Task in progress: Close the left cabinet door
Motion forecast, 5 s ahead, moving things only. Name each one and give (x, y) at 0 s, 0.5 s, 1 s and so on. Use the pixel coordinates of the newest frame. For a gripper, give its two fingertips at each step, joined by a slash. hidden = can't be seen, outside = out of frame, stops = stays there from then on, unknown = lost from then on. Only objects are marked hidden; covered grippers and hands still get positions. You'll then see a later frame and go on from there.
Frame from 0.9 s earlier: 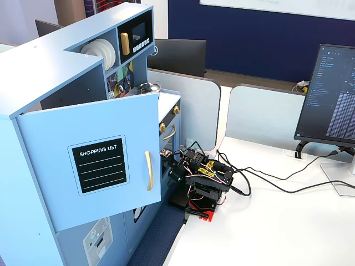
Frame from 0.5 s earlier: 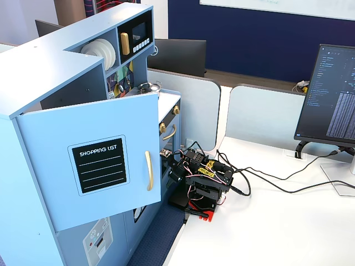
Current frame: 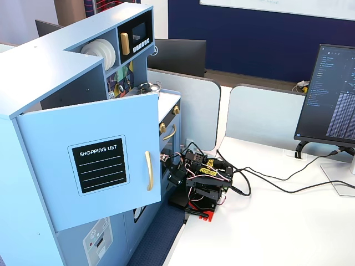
light blue cabinet door with shopping list: (97, 158) (97, 158) (96, 158) (96, 157) (95, 156) (86, 151) (77, 146) (73, 143) stops
black robot gripper: (165, 190)/(169, 191) (164, 212)/(170, 214) (159, 214)/(165, 218) (153, 217)/(160, 221) (148, 220)/(155, 224) (130, 196)/(135, 201) (112, 172)/(115, 178) (110, 165)/(112, 171) (122, 168)/(123, 173) (146, 166)/(147, 170) (164, 181)/(165, 183)

